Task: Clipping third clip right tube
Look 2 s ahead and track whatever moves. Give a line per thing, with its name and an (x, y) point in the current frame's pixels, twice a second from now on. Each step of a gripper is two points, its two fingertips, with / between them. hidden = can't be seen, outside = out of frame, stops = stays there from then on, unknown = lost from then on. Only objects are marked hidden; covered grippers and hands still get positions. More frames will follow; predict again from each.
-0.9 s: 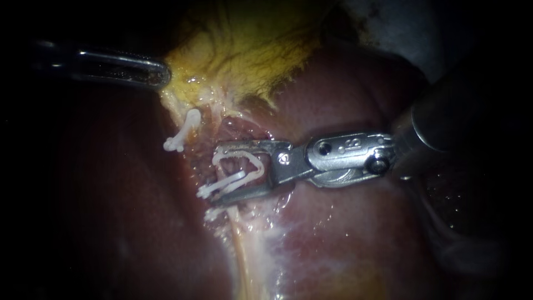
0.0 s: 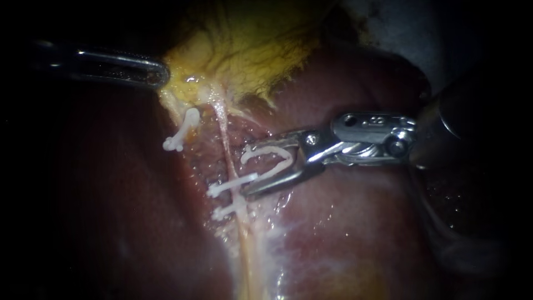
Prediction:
white surgical clip: (265, 166) (247, 153) (230, 158) (220, 153) (214, 149)
right gripper: (246, 147)/(242, 195) (227, 139)/(221, 177) (202, 148)/(204, 177) (189, 145)/(193, 171) (182, 147)/(186, 161)

